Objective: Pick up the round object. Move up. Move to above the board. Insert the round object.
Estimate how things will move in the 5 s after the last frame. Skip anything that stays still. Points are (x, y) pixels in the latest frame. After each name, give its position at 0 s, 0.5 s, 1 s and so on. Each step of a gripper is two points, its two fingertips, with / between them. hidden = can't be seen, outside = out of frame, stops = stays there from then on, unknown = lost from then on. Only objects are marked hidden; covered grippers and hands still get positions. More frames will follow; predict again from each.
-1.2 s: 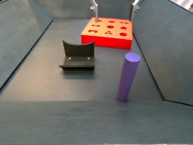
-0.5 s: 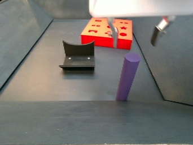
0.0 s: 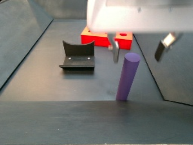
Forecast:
purple cylinder: (128, 77) (128, 77) (128, 77) (130, 76) (129, 75) (131, 63) (134, 52) (136, 35) (134, 23) (124, 14) (117, 7)
gripper: (118, 60)/(154, 59) (116, 72)/(150, 72) (114, 70)/(147, 70) (123, 69)/(138, 69) (122, 68)/(137, 68) (125, 58)/(141, 59) (125, 43)/(145, 44) (124, 18)/(151, 19) outside outside outside

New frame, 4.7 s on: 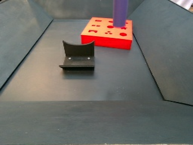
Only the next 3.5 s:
purple cylinder: (121, 11) (115, 5) (112, 1) (113, 3) (114, 5) (113, 9) (112, 13) (112, 12)
gripper: outside outside outside outside outside outside (108, 3)/(116, 4) (108, 2)/(116, 3)

